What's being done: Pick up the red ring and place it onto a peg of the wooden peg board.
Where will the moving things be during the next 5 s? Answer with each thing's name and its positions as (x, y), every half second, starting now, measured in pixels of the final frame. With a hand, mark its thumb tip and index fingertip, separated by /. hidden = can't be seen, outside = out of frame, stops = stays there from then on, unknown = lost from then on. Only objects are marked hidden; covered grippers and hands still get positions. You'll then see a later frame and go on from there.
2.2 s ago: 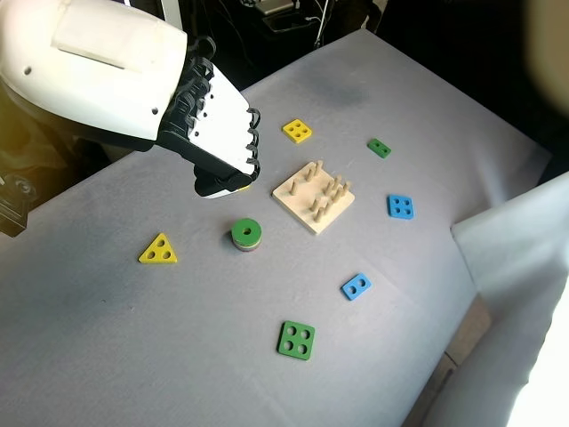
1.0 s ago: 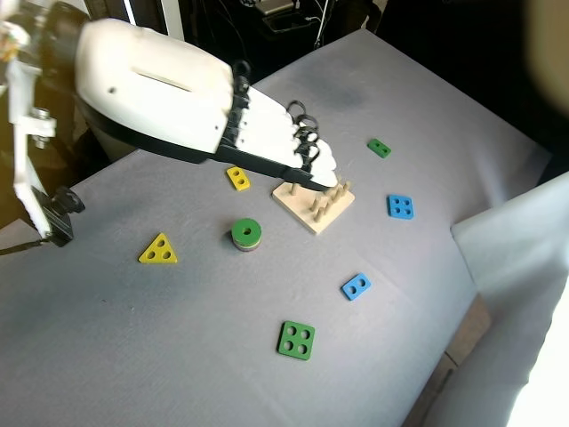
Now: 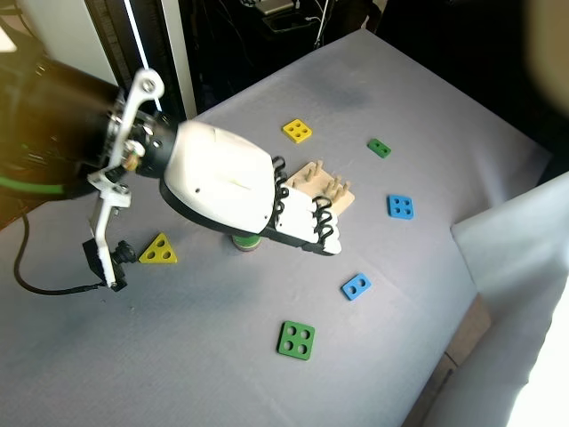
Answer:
white robot hand: (252, 218)/(318, 214) (247, 226)/(307, 223) (243, 229)/(297, 227) (240, 229)/(286, 229) (237, 229)/(276, 231) (235, 229)/(267, 232) (235, 228)/(263, 233) (235, 227)/(261, 234) (242, 221)/(267, 228) (252, 211)/(278, 217) (265, 197)/(292, 204)

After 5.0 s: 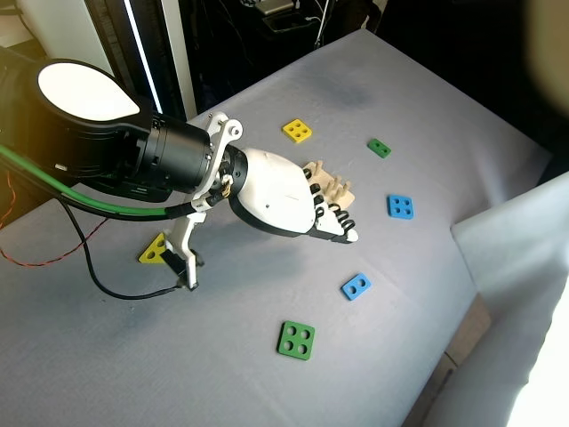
stack of coloured rings: hidden (285, 188) (292, 179) (295, 179) (294, 178) (290, 176) (293, 173) (293, 181) (292, 185) (293, 189) (293, 191)
white robot hand: (265, 197)/(292, 204) (274, 178)/(301, 185) (279, 172)/(308, 177) (283, 172)/(311, 177) (281, 171)/(310, 176) (277, 170)/(307, 176) (280, 166)/(310, 172) (279, 175)/(310, 181) (279, 179)/(309, 184) (276, 180)/(318, 180) (275, 181)/(335, 176)

